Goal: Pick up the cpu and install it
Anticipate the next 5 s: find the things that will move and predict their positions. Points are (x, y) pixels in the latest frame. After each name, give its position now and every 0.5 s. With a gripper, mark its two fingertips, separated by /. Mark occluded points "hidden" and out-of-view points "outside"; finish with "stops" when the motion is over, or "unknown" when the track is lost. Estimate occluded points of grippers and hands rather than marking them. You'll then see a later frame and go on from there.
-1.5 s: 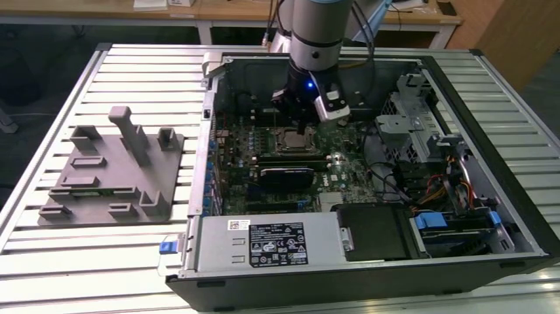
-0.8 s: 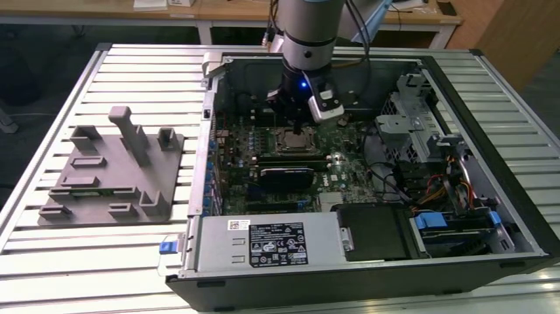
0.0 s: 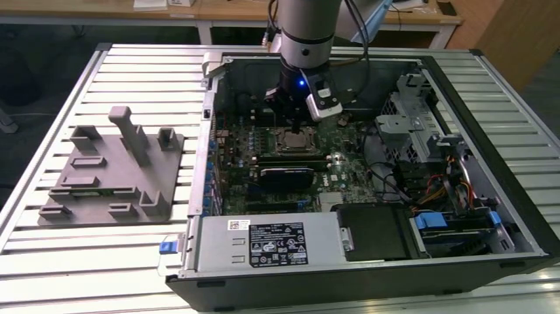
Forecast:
gripper: (295, 134)/(295, 134) (295, 134)/(295, 134) (295, 134)/(295, 134) (295, 134)/(295, 134) (292, 134)/(292, 134) (287, 134)/(287, 134) (281, 134)/(280, 134) (273, 135)/(273, 135) (268, 134)/(268, 134) (268, 133)/(267, 133) (268, 130)/(267, 130)

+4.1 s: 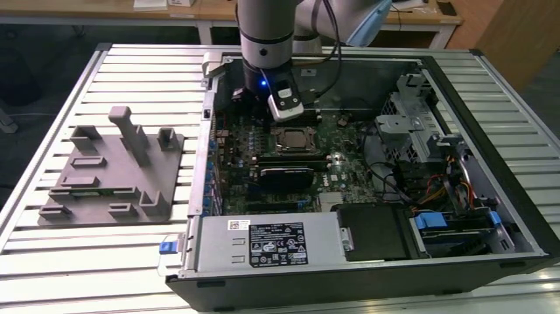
gripper: (268, 134)/(268, 134) (268, 132)/(267, 132) (268, 129)/(267, 129) (267, 125)/(267, 125) (267, 122)/(267, 122) (267, 122)/(267, 122) (267, 122)/(267, 122) (267, 120)/(267, 120) stops

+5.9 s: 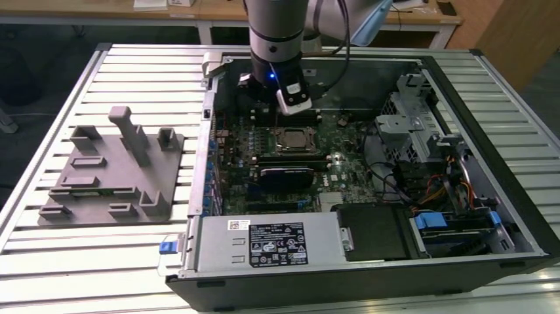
metal CPU socket lever: (277, 119) (284, 121) stops
gripper: (273, 116)/(273, 116) (279, 116)/(279, 116) (286, 116)/(286, 116) (291, 116)/(291, 116) (292, 117)/(292, 117) (293, 118)/(292, 118) (293, 119)/(293, 119) (293, 120)/(293, 120) (295, 121)/(294, 121) stops

